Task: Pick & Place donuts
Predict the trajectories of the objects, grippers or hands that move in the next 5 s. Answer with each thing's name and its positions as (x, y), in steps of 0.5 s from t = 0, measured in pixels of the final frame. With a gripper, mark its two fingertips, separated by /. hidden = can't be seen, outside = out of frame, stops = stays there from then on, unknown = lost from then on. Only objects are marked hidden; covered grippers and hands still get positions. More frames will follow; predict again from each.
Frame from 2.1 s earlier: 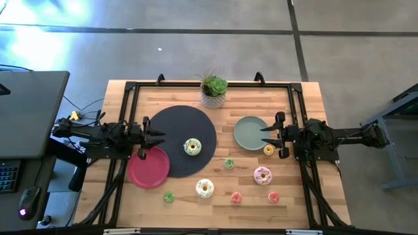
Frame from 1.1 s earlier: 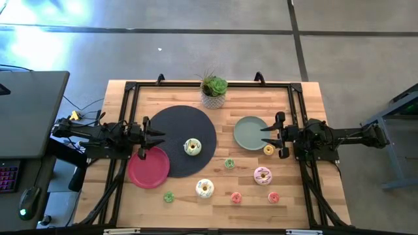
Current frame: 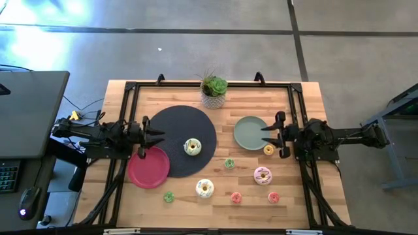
white donut with dark drizzle: (193, 147) (193, 147) (193, 147) (193, 147) (193, 147) (187, 148) (172, 151) (158, 154) (155, 159) (157, 163) (157, 164)
robot's left gripper: (165, 134)/(164, 139) (171, 135)/(171, 140) (188, 144)/(189, 150) (196, 151)/(196, 158) (193, 149)/(194, 159) (192, 151)/(192, 152) (171, 143)/(171, 143) (156, 157)/(156, 158) (155, 163)/(155, 165) (159, 165)/(160, 172) (169, 159)/(170, 169)
robot's right gripper: (262, 138)/(261, 130) (266, 134)/(265, 126) (264, 127)/(264, 119) (264, 127)/(264, 120) (264, 128)/(264, 120) (264, 128)/(264, 120) (264, 128)/(264, 121) (262, 129)/(262, 122) (262, 129)/(262, 122) (262, 129)/(262, 122) (261, 134)/(260, 126)

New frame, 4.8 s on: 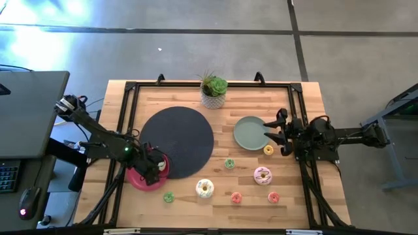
white donut with sprinkles: (204, 188) (204, 188) (204, 188) (204, 188) (204, 189) (188, 172) (165, 160) (150, 160) hidden hidden hidden
robot's left gripper: (159, 161)/(161, 171) (182, 161)/(184, 170) (199, 172)/(199, 181) (206, 179)/(206, 188) (205, 183)/(205, 186) (186, 165)/(186, 166) (158, 150)/(159, 151) (144, 159)/(145, 159) (144, 159)/(145, 161) (141, 158)/(144, 164) (158, 147)/(160, 154)
robot's right gripper: (264, 133)/(263, 126) (250, 140)/(249, 132) (237, 147)/(236, 139) (237, 147)/(236, 139) (237, 147)/(236, 139) (237, 147)/(236, 139) (237, 147)/(236, 139) (237, 147)/(236, 139) (237, 147)/(236, 139) (237, 147)/(236, 139) (238, 151)/(236, 143)

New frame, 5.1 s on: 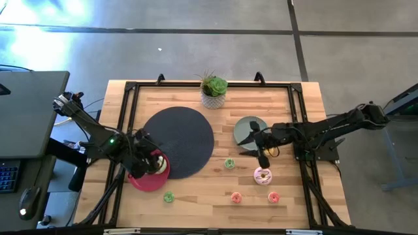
large pink donut: (263, 176) (263, 176) (263, 176) (256, 176) (228, 164) (185, 160) (159, 171) (158, 176) (159, 175) stops
robot's left gripper: (163, 145)/(166, 152) (169, 142)/(172, 149) (169, 141)/(172, 149) (169, 141)/(172, 149) (167, 135)/(171, 142) (163, 124)/(167, 131) (161, 121)/(166, 128) (162, 122)/(167, 130) (162, 123)/(167, 130) (163, 126)/(168, 133) (158, 154)/(160, 161)
robot's right gripper: (239, 154)/(238, 146) (256, 177)/(255, 170) (265, 174)/(265, 166) (264, 174)/(263, 168) (227, 159)/(227, 159) (183, 154)/(183, 153) (160, 170)/(160, 169) (160, 173)/(160, 170) (159, 173)/(159, 166) (162, 171)/(162, 164) (161, 170)/(162, 163)

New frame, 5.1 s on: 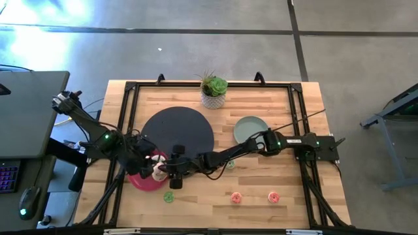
robot's left gripper: (155, 156)/(157, 162) (155, 165)/(158, 172) (149, 168)/(152, 175) (149, 169)/(152, 176) (162, 164)/(164, 171) (174, 164)/(175, 172) (178, 159)/(179, 166) (179, 158)/(180, 165) (180, 158)/(181, 166) (182, 159)/(183, 167) (181, 162)/(182, 170)
robot's right gripper: (161, 170)/(162, 163) (162, 170)/(162, 163) (161, 174)/(161, 166) (189, 155)/(188, 148) (230, 159)/(229, 152) (232, 170)/(230, 164) (231, 170)/(229, 165) (236, 151)/(236, 150) (253, 129)/(254, 129) (255, 128)/(257, 125) (253, 132)/(255, 127)

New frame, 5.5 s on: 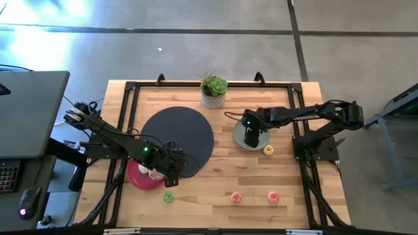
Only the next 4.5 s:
robot's left gripper: (181, 162)/(182, 170) (196, 145)/(198, 153) (228, 131)/(231, 137) (245, 129)/(248, 135) (240, 127)/(244, 133) (241, 127)/(245, 132) (238, 126)/(241, 132) (236, 122)/(240, 128) (208, 126)/(208, 128) (178, 132)/(178, 132)
robot's right gripper: (248, 134)/(250, 129) (247, 140)/(247, 134) (247, 140)/(247, 134) (245, 140)/(245, 134) (245, 139)/(245, 133) (249, 140)/(250, 134) (245, 139)/(245, 133) (245, 137)/(245, 131) (265, 148)/(266, 142) (272, 155)/(273, 149)

